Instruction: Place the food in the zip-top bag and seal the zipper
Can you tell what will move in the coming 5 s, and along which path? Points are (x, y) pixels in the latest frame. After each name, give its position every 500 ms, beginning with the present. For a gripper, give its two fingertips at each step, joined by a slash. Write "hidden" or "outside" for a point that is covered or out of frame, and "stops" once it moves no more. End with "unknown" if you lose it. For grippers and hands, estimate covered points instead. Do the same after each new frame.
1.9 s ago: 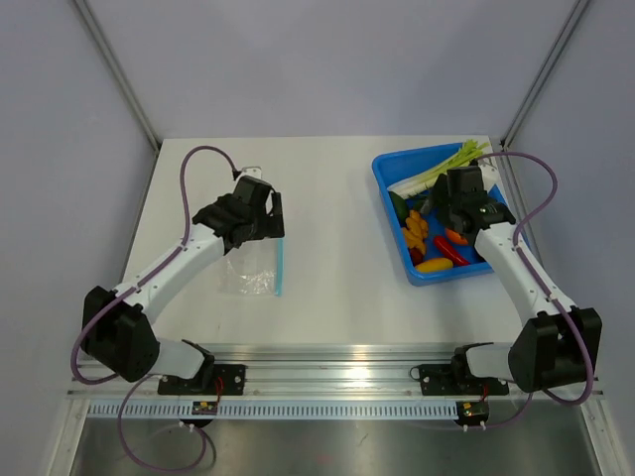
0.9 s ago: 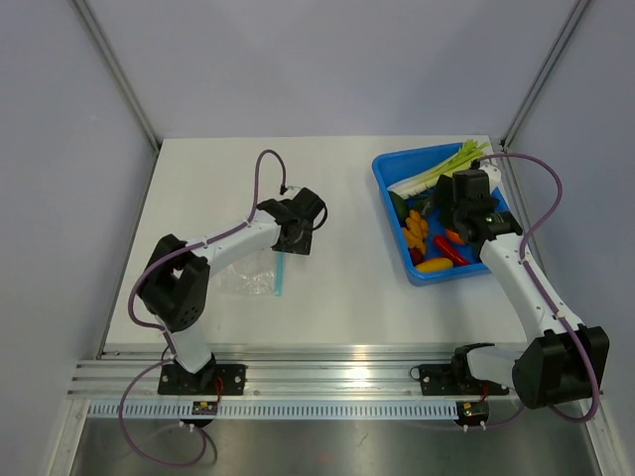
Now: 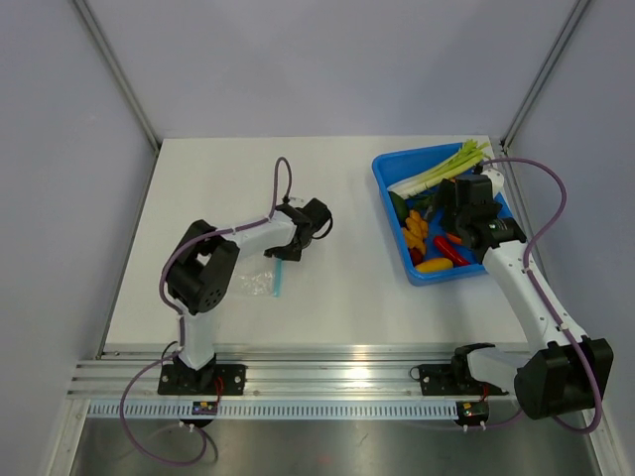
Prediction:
clear zip-top bag: (251, 265) (245, 263) (264, 260) (304, 242) (320, 238) (327, 238) (332, 238) (337, 237) (327, 234) (322, 236) (322, 224)
robot's left gripper: (268, 254)/(282, 256) (274, 256)/(274, 256) (294, 250)/(294, 250) (325, 226)/(325, 226) (332, 223)/(332, 223) (331, 222)/(331, 222) (318, 228)/(326, 228) (319, 233)/(332, 233) (315, 228)/(315, 228) (302, 217)/(302, 217) (311, 210)/(311, 210)
robot's right gripper: (431, 213)/(463, 227) (431, 214)/(464, 228) (423, 206)/(456, 219) (366, 212)/(393, 221) (341, 222)/(365, 230) (344, 235)/(344, 235) (341, 234)/(341, 234) (344, 232)/(344, 232) (349, 239)/(349, 239) (340, 235)/(340, 235) (339, 232)/(348, 232)

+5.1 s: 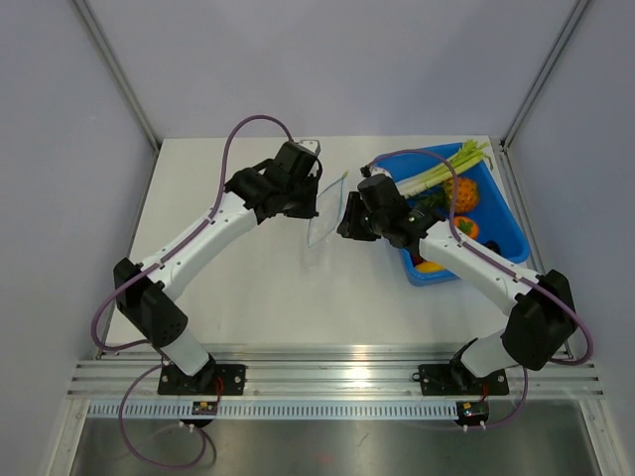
robot's right gripper: (340, 229)/(349, 230) (427, 193)/(451, 206) (415, 223)/(440, 233) (410, 226)/(435, 234) (418, 221)/(444, 228) (407, 233)/(432, 236) (410, 232)/(429, 235) (425, 221)/(434, 223) (419, 225)/(445, 229) (404, 236)/(429, 240) (422, 227)/(431, 229)

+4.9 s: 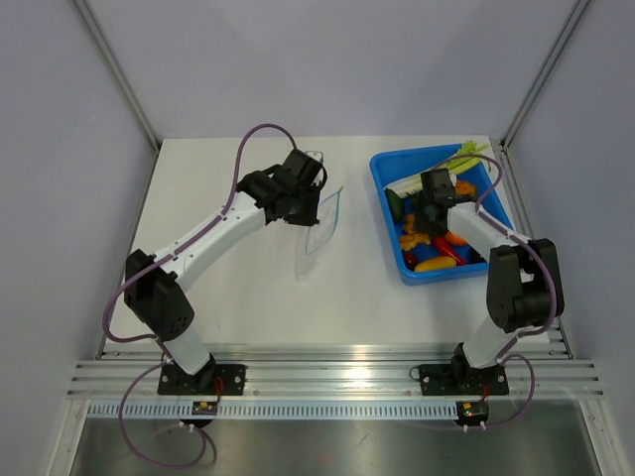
orange ginger root: (414, 232) (413, 234) (412, 235) (412, 236) (412, 235) (411, 234) (410, 232) (405, 228) (398, 223) (392, 218) (388, 211)
dark green avocado: (394, 205) (394, 205) (394, 205) (394, 205) (394, 205) (394, 205) (393, 204) (390, 199) (385, 193) (383, 188) (382, 183)
red chili pepper: (449, 251) (448, 250) (448, 251) (448, 252) (447, 251) (448, 252) (449, 253) (446, 252) (438, 250) (431, 248) (427, 247)
yellow mango: (435, 264) (435, 264) (435, 264) (434, 264) (434, 264) (434, 264) (434, 264) (430, 263) (423, 262) stops
dark red plum: (409, 260) (409, 260) (409, 260) (409, 260) (409, 260) (409, 260) (409, 260) (404, 259) (397, 258) stops
robot's right gripper: (419, 229)/(430, 231) (418, 223)/(434, 226) (409, 224)/(433, 235) (407, 230)/(421, 240) (419, 231)/(419, 231) (410, 226)/(428, 239) (403, 225)/(423, 238) (406, 225)/(419, 234) (396, 221)/(406, 230) (392, 214)/(400, 226) (390, 205)/(395, 220)

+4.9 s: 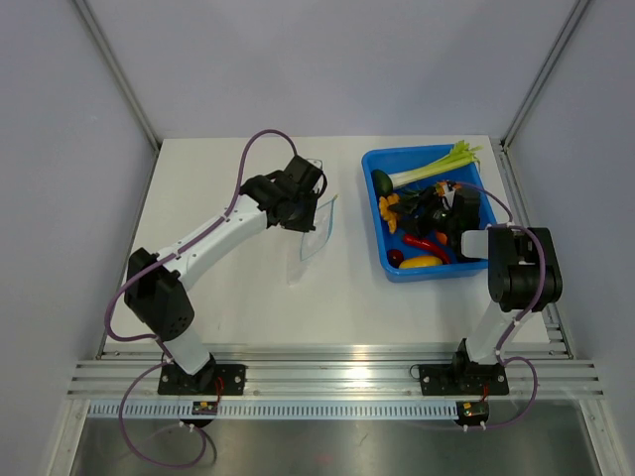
clear zip-top bag: (311, 238) (308, 239) (308, 240) (308, 240) (308, 240) (308, 240) (308, 240) (323, 235) (339, 230) (344, 229) (345, 229)
orange ginger root: (389, 212) (385, 210) (379, 213) (380, 219) (390, 230) (391, 233) (392, 231) (404, 220) (417, 203) (384, 200) (366, 211)
celery stalk: (431, 168) (429, 168) (423, 168) (419, 169) stops
dark green avocado: (382, 183) (380, 184) (376, 185) (375, 190) (380, 200) (380, 202) (379, 203) (379, 203) (379, 203) hidden hidden
robot's left gripper: (307, 228)/(307, 228) (305, 230)/(305, 230) (305, 230)/(306, 230) (306, 230)/(306, 230) (306, 231)/(306, 231) (306, 231)/(306, 231) (306, 231)/(306, 231) (312, 229)/(312, 229) (336, 223)/(336, 223) (345, 220)/(345, 220) (348, 219)/(348, 219)
robot's right gripper: (390, 207)/(396, 222) (390, 199)/(394, 216) (380, 198)/(388, 215) (372, 202)/(387, 214) (384, 214)/(407, 223) (380, 232)/(405, 243) (383, 233)/(390, 238) (398, 221)/(405, 225) (412, 202)/(420, 206) (376, 200)/(383, 203) (356, 215)/(364, 218)

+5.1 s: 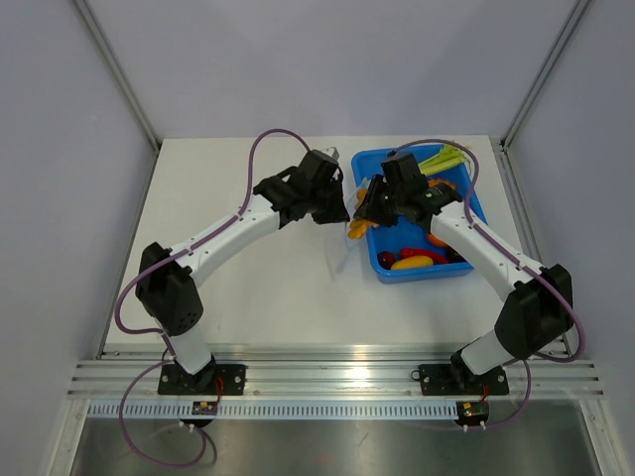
clear zip-top bag: (344, 229) (343, 230) (342, 234) (342, 234) (340, 235) (344, 232) (349, 229) (343, 222) (325, 202) (323, 233) (323, 231)
orange ginger root: (363, 213) (363, 218) (364, 222) (362, 226) (358, 232) (353, 231) (349, 240) (339, 235) (314, 213) (316, 245) (316, 242)
robot's left gripper: (349, 218)/(349, 218) (351, 218)/(351, 218) (350, 222)/(350, 222) (354, 219)/(354, 219) (356, 219)/(356, 219) (354, 216)/(354, 216) (356, 218)/(356, 218) (345, 221)/(345, 221) (308, 204)/(308, 204) (311, 224)/(311, 224) (313, 220)/(313, 220)
robot's right gripper: (356, 216)/(365, 219) (356, 220)/(364, 223) (361, 220)/(370, 223) (355, 226)/(364, 229) (350, 234)/(365, 239) (355, 225)/(374, 230) (365, 219)/(384, 226) (367, 220)/(367, 220) (342, 204)/(342, 204) (341, 211)/(364, 215) (436, 223)/(459, 241)

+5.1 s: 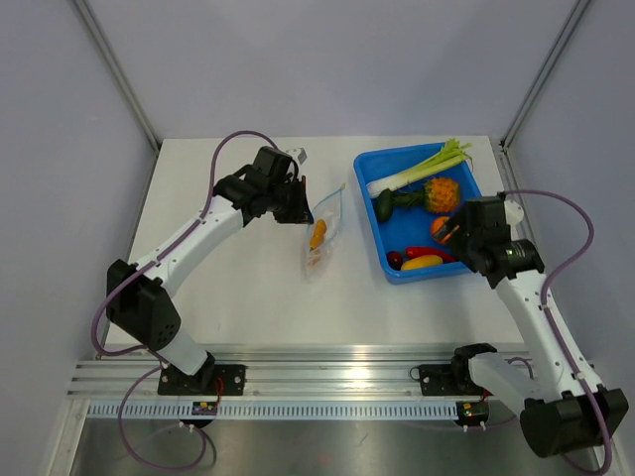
orange ginger root: (316, 242) (316, 242) (313, 241) (313, 242) (314, 243) (308, 246) (303, 248) (315, 245) stops
blue plastic bin: (429, 212) (429, 212) (424, 213) (413, 215) (416, 215) (425, 213) (421, 220) (450, 217) (459, 211) stops
celery stalk: (420, 170) (420, 170) (412, 171) (393, 173) (388, 180) (386, 188) (387, 183) (438, 170) (458, 167) stops
small toy pineapple: (431, 195) (431, 195) (424, 195) (408, 193) (408, 195) (405, 198) (404, 197) (444, 191) (462, 189) stops
dark green avocado: (384, 205) (384, 205) (379, 209) (367, 217) (374, 225) (380, 231) (374, 227) (400, 205) (413, 197) stops
orange persimmon: (446, 230) (446, 230) (443, 228) (435, 222) (436, 211) (441, 201) (437, 209) (467, 219) (478, 219) (478, 219) hidden
red chili pepper: (430, 253) (430, 253) (429, 253) (426, 252) (429, 238) (434, 222) (424, 230) (442, 227) (447, 221) stops
yellow mango: (422, 262) (422, 262) (423, 262) (425, 263) (432, 245) (424, 231) (414, 240) (425, 234) (441, 245) (443, 235) (443, 242)
dark red plum: (395, 260) (395, 260) (396, 262) (398, 266) (410, 259) hidden (397, 244) (404, 230) (413, 222) stops
dark purple round fruit: hidden hidden hidden (457, 236) (460, 219) (466, 203) (456, 214) hidden hidden hidden (482, 241)
robot's right gripper: (439, 233)/(461, 252) (441, 251)/(457, 275) (441, 257)/(451, 272) (453, 256)/(455, 260) (473, 227)/(476, 231) (487, 204)/(492, 207) (476, 245)/(480, 249) (471, 267)/(472, 272) (452, 253)/(456, 270) (471, 236)/(484, 260) (442, 210)/(461, 228)

